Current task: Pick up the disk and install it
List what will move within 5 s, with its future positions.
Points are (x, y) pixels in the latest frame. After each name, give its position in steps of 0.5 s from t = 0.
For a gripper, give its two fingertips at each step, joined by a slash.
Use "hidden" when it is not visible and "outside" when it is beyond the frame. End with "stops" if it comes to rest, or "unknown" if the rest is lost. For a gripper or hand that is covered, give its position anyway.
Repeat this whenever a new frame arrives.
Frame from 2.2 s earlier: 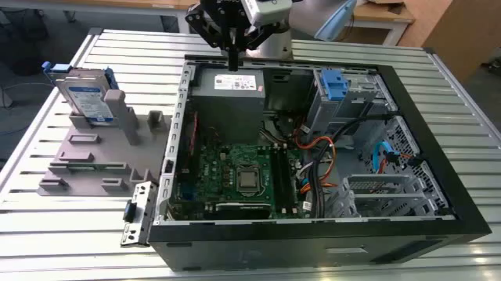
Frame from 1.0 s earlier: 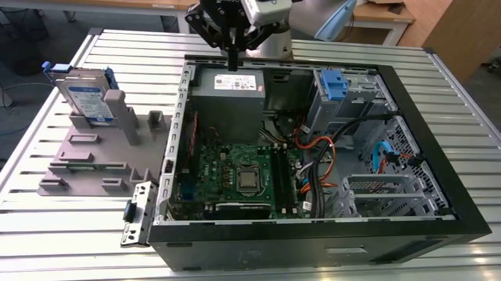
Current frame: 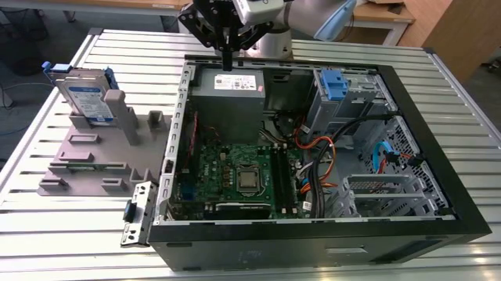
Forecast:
gripper: (224, 68)/(224, 68) (222, 68)/(222, 68) (219, 68)/(218, 68) (214, 68)/(214, 68) (210, 68)/(210, 68) (207, 68)/(207, 68) (206, 68)/(206, 68) (206, 68)/(205, 68) (203, 68)/(203, 68) (200, 68)/(199, 68) (196, 68)/(196, 68)

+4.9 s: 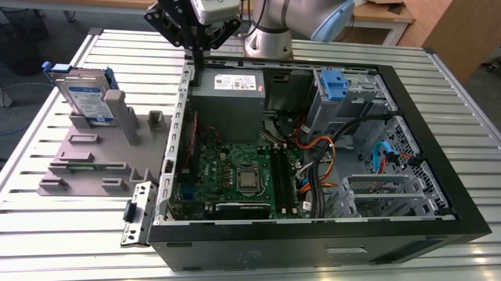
gripper: (197, 68)/(197, 68) (193, 68)/(193, 68) (190, 68)/(189, 68) (186, 68)/(186, 68) (184, 68)/(184, 68) (184, 68)/(184, 68) (184, 68)/(184, 68) (181, 68)/(181, 68) (176, 68)/(176, 68) (171, 68)/(171, 68) (166, 68)/(166, 67)

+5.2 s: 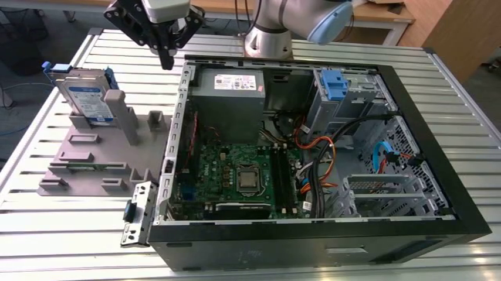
gripper: (165, 67)/(165, 67) (161, 67)/(161, 67) (159, 67)/(158, 67) (156, 67)/(156, 67) (154, 67)/(153, 67) (150, 67)/(150, 67) (145, 67)/(145, 67) (140, 67)/(140, 67) (136, 67)/(136, 67) stops

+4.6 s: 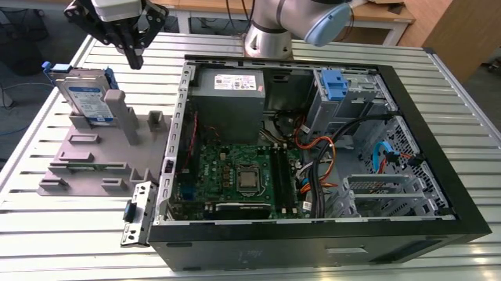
gripper: (134, 67)/(134, 67) (132, 67)/(132, 67) (131, 67)/(131, 67) (131, 67)/(130, 67) (131, 67)/(130, 67) (130, 67)/(129, 67) (125, 67)/(125, 67) (118, 67)/(118, 67) (111, 67)/(110, 67) (105, 67)/(105, 67) (104, 67)/(103, 67)

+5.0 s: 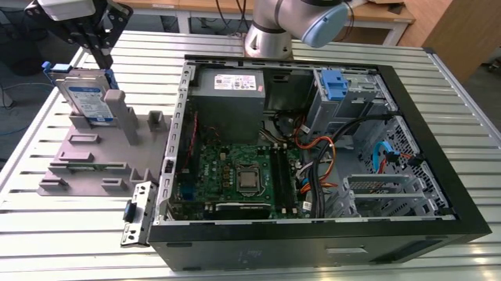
gripper: (104, 67)/(103, 67) (104, 67)/(103, 67) (103, 67)/(103, 67) (99, 67)/(99, 67) (93, 67)/(93, 67) (86, 67)/(86, 67) (80, 67)/(80, 67) stops

